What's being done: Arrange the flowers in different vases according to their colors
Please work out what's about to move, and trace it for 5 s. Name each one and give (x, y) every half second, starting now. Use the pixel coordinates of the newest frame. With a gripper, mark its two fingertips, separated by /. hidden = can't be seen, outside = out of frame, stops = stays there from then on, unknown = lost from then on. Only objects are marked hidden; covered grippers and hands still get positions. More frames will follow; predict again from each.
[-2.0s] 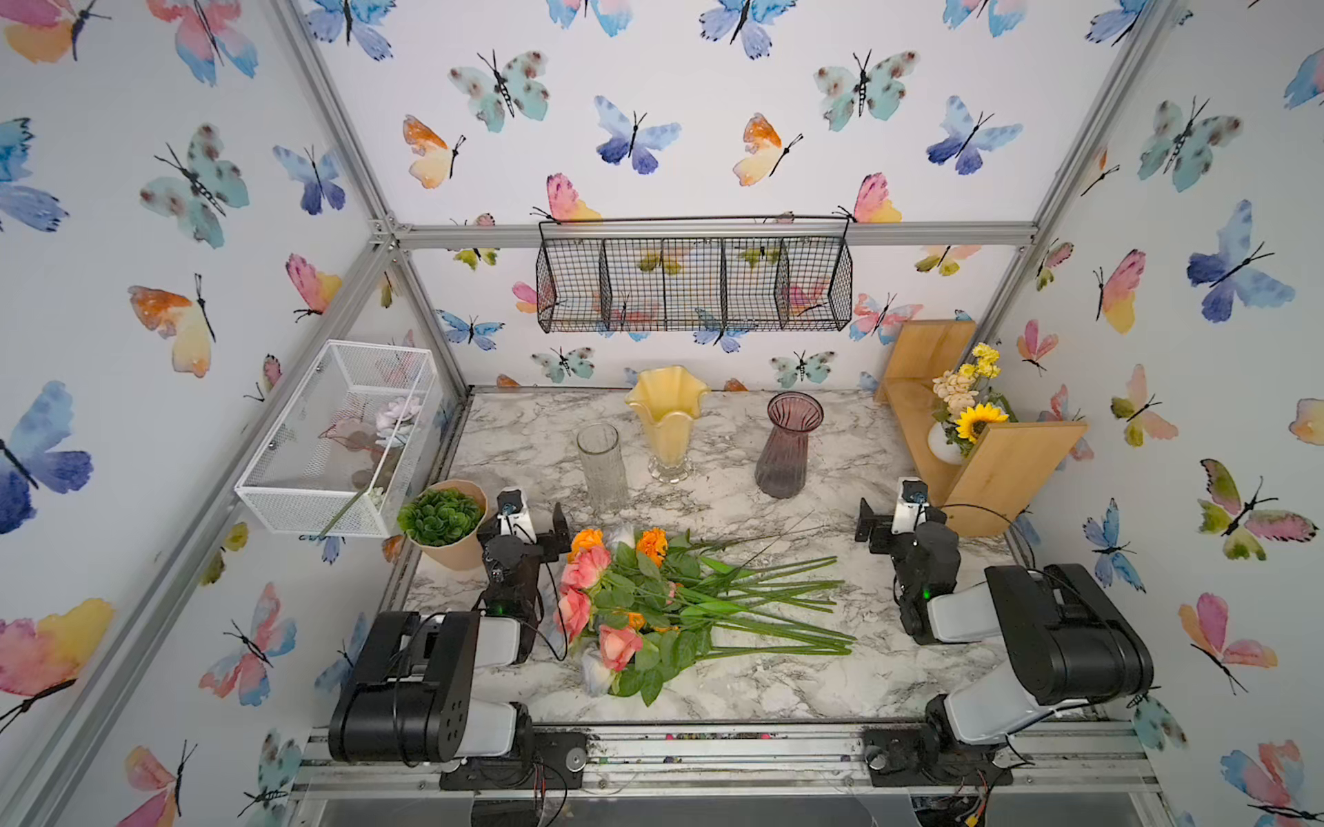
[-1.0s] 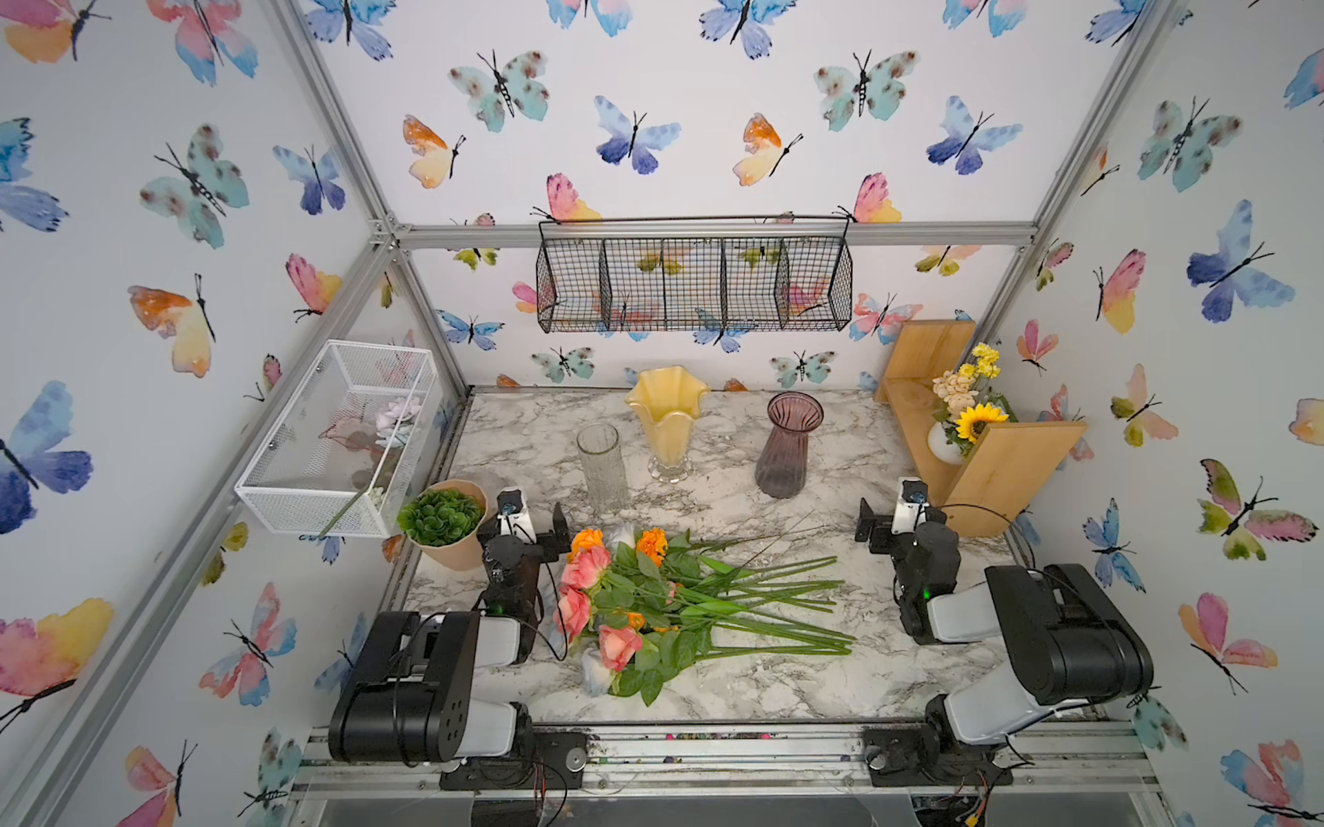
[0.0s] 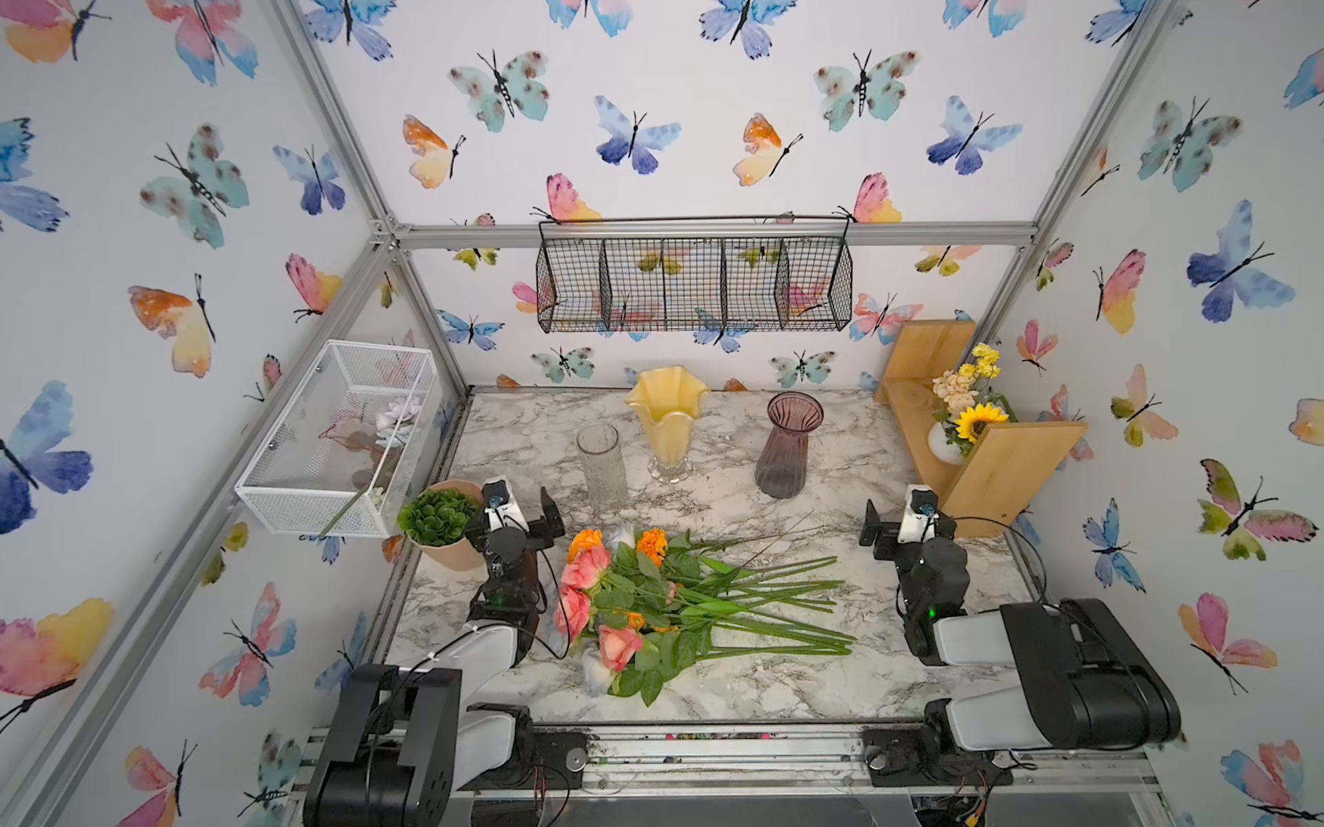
pink rose: (656, 585) (656, 585) (656, 585) (656, 585) (656, 585) (656, 585) (656, 585) (657, 570) (657, 534) (660, 450) (682, 289)
robot's left gripper: (485, 501)/(541, 485) (444, 497)/(496, 458) (449, 505)/(514, 475) (500, 529)/(561, 514) (522, 525)/(580, 517) (517, 527)/(575, 516) (516, 527)/(573, 515) (514, 527)/(572, 515) (513, 527)/(571, 514) (514, 527)/(572, 514) (538, 518)/(593, 512)
robot's right gripper: (876, 499)/(931, 503) (894, 415)/(944, 424) (753, 521)/(777, 513) (691, 600)/(712, 583) (686, 615)/(703, 598) (671, 606)/(687, 588) (673, 608)/(684, 595) (678, 593)/(679, 591) (679, 559)/(680, 558) (671, 483)/(672, 482) (693, 317)/(695, 316)

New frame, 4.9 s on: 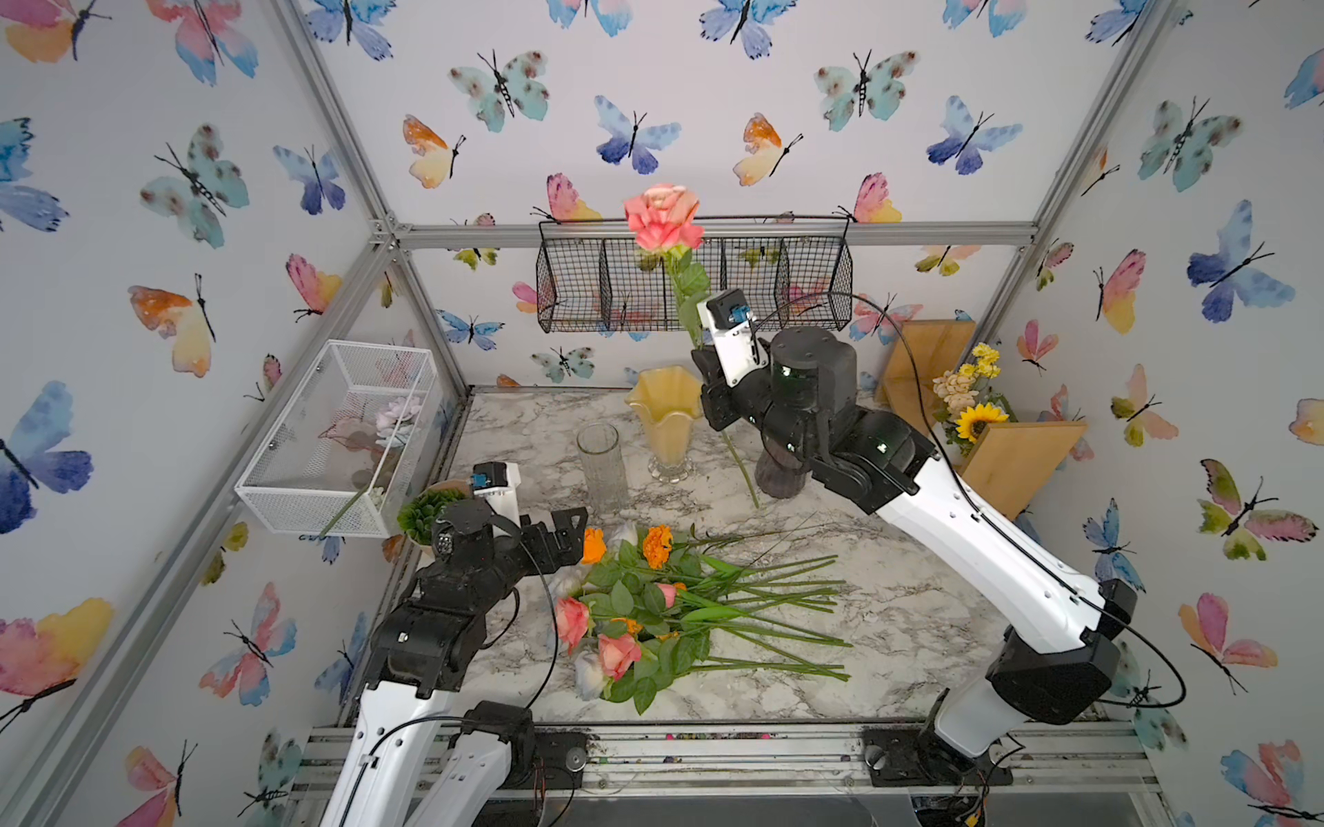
pink rose: (689, 306) (664, 242) (635, 230) (667, 219) (683, 279) (678, 307) (692, 326) (691, 319) (708, 310) stops
robot's right gripper: (696, 343)/(697, 342) (650, 292)/(652, 291) (615, 275)/(617, 274) (657, 249)/(659, 248) (678, 304)/(680, 303) (667, 334)/(671, 332) (648, 353)/(687, 338) (642, 344)/(691, 325) (666, 343)/(715, 330) (666, 376)/(714, 362) (688, 416)/(734, 399)

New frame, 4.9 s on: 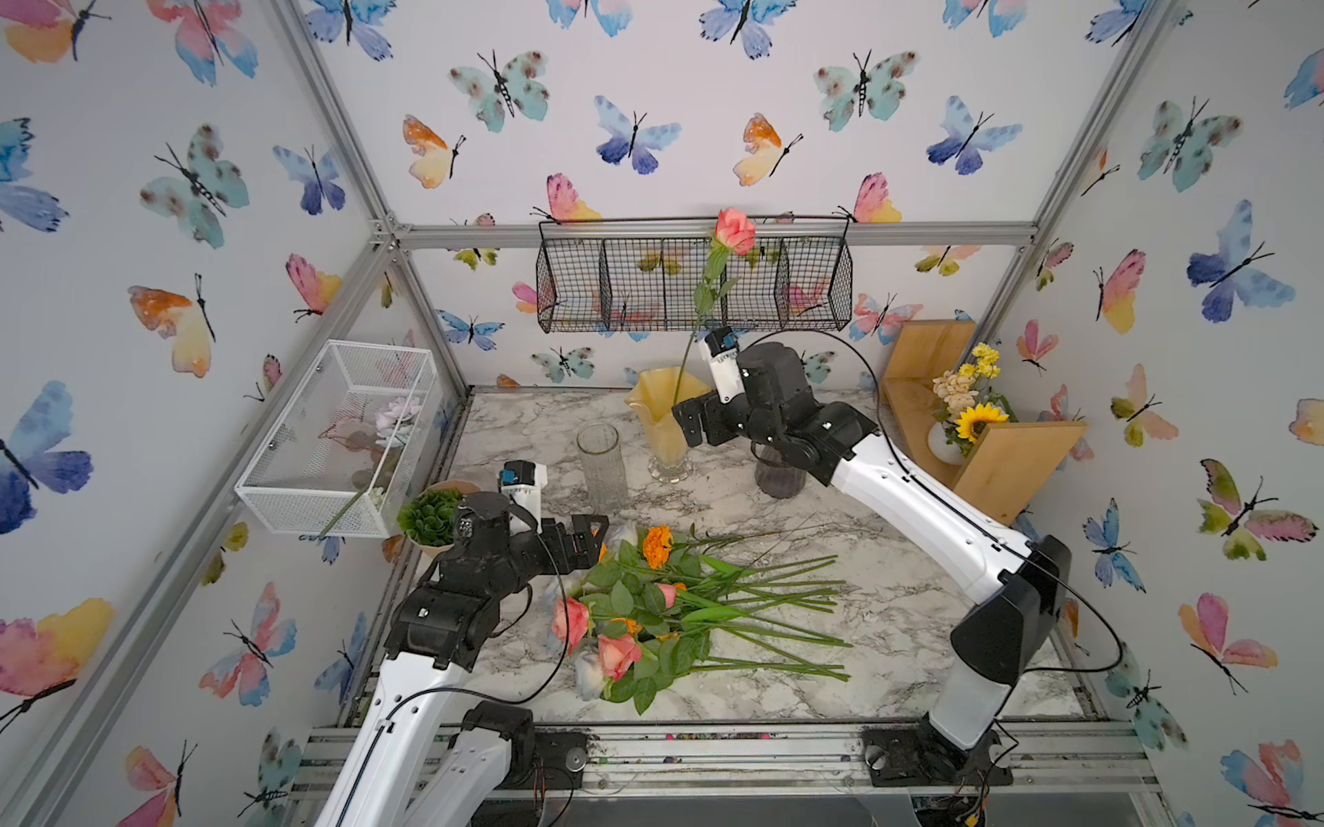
orange marigold: (697, 544) (697, 544) (697, 544) (697, 544) (697, 544) (699, 544) (704, 508) (706, 454) (730, 373) (806, 300) (822, 318)
robot's right gripper: (678, 405)/(728, 387) (721, 522)/(759, 505) (726, 548)/(758, 521) (722, 550)/(738, 525) (722, 551)/(736, 526) (719, 539)/(727, 524) (722, 517)/(722, 515) (715, 458)/(716, 456) (724, 381)/(726, 380) (808, 295)/(810, 294) (814, 338)/(816, 337)

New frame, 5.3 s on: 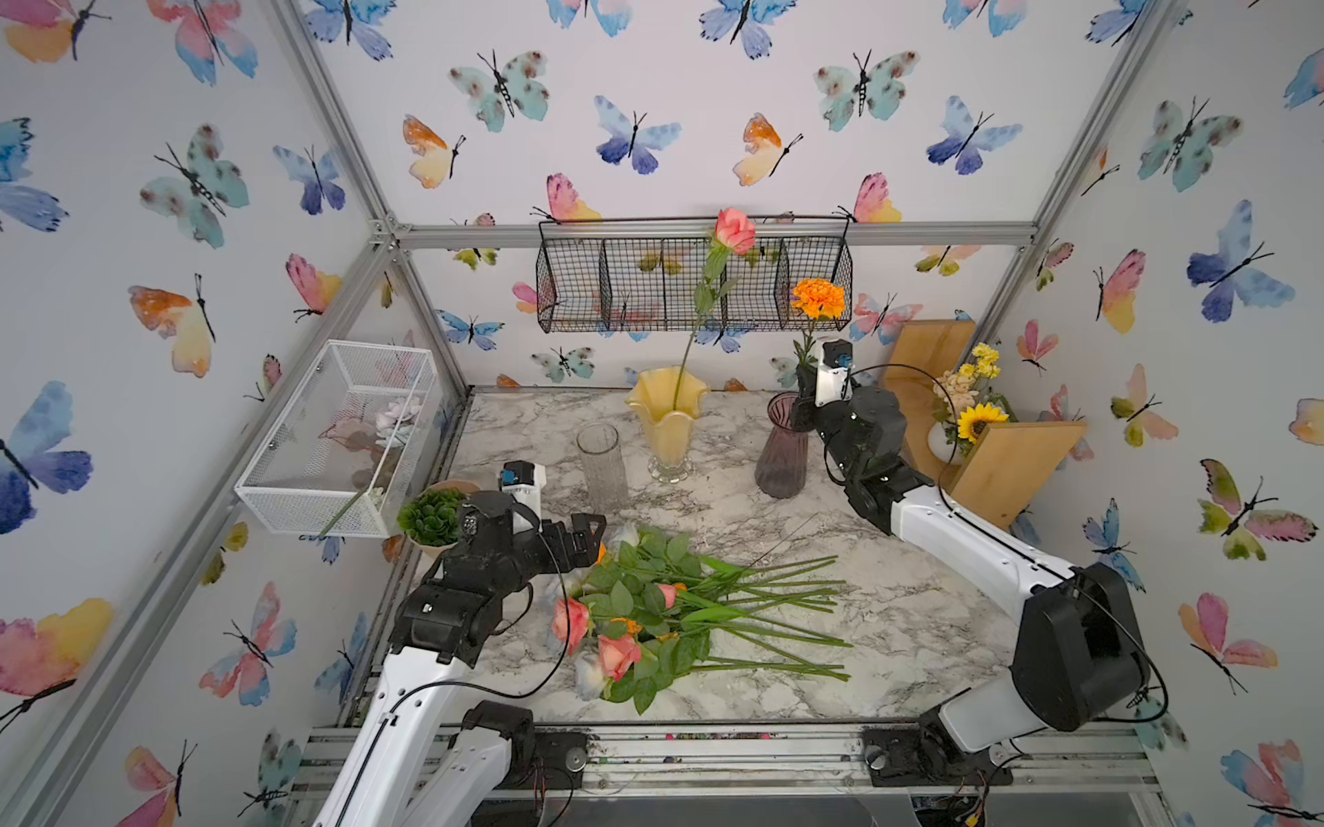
orange marigold: (807, 356) (778, 376) stops
orange rose: (648, 571) (648, 571) (648, 571) (648, 571) (648, 571) (648, 571) (648, 571) (648, 569) (651, 561) (655, 526) (657, 482)
yellow-orange tulip: (716, 587) (716, 587) (716, 587) (716, 587) (716, 587) (716, 587) (716, 587) (717, 586) (720, 582) (721, 558) (718, 525)
robot's right gripper: (803, 366)/(805, 366) (791, 381)/(827, 377) (783, 392)/(812, 382) (706, 524)/(726, 508) (678, 571)/(694, 555) (649, 579)/(664, 562) (637, 575)/(648, 562) (638, 578)/(647, 566) (643, 566)/(644, 564) (641, 530)/(642, 529) (646, 480)/(647, 478)

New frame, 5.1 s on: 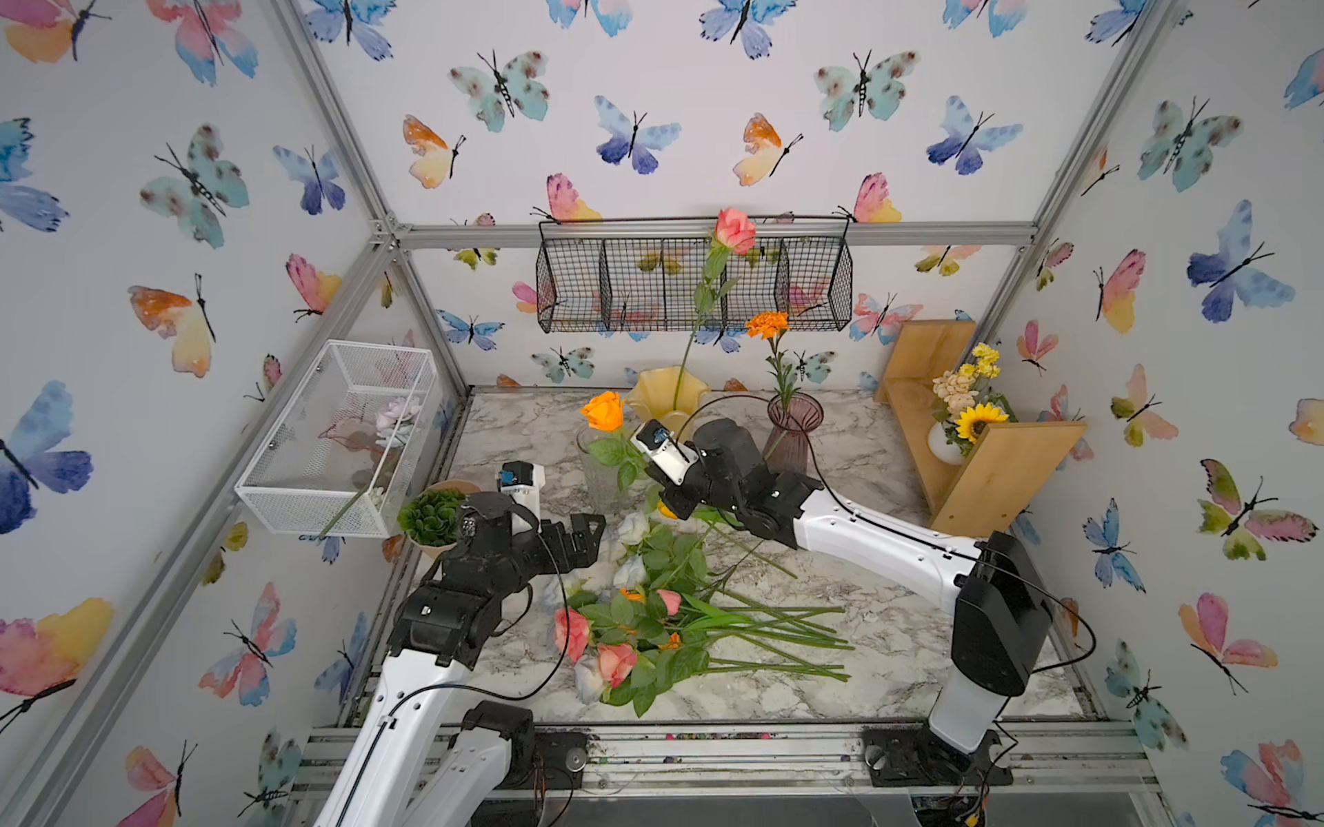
orange rose: (658, 473) (657, 420) (672, 353) (741, 269) (826, 234) (851, 269) (838, 310) (828, 331) stops
yellow-orange tulip: (718, 519) (709, 534) (703, 544) stops
robot's right gripper: (647, 462)/(648, 461) (653, 418)/(654, 417) (661, 357)/(663, 356) (745, 279)/(747, 278) (839, 231)/(841, 231) (852, 277)/(854, 277) (834, 315)/(836, 315) (821, 335)/(829, 335) (808, 344)/(843, 346) (803, 379)/(833, 376) (728, 502)/(750, 486)

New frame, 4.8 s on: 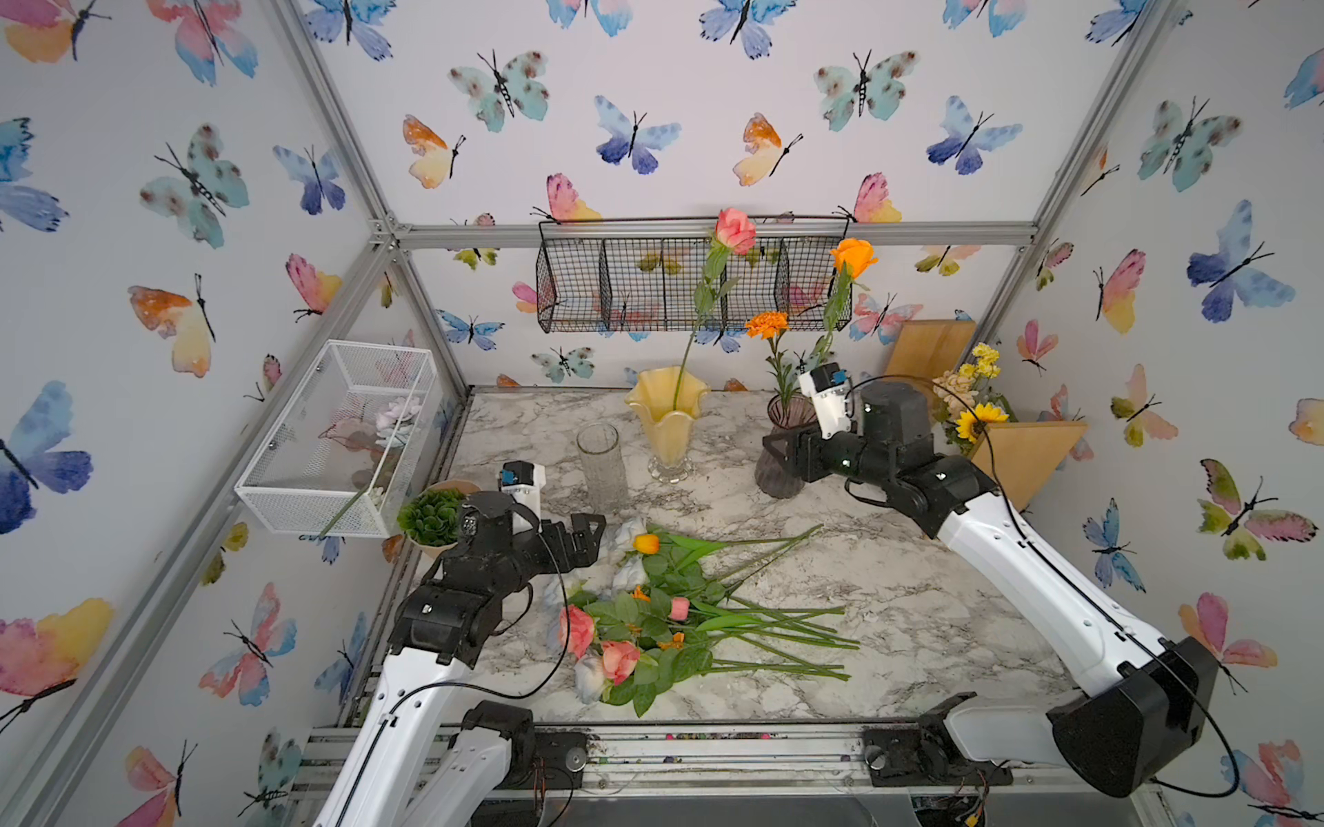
yellow-orange tulip: (703, 544) (703, 544) (703, 544) (703, 544) (703, 542) (707, 519) (704, 494) (707, 442) (756, 359) (806, 310) (814, 330)
robot's right gripper: (759, 446)/(784, 437) (724, 543)/(742, 515) (726, 561)/(739, 525) (724, 556)/(737, 519) (717, 543)/(727, 518) (720, 522)/(721, 520) (719, 494)/(719, 492) (721, 446)/(722, 445) (760, 372)/(761, 371) (806, 322)/(807, 322) (810, 349)/(811, 349)

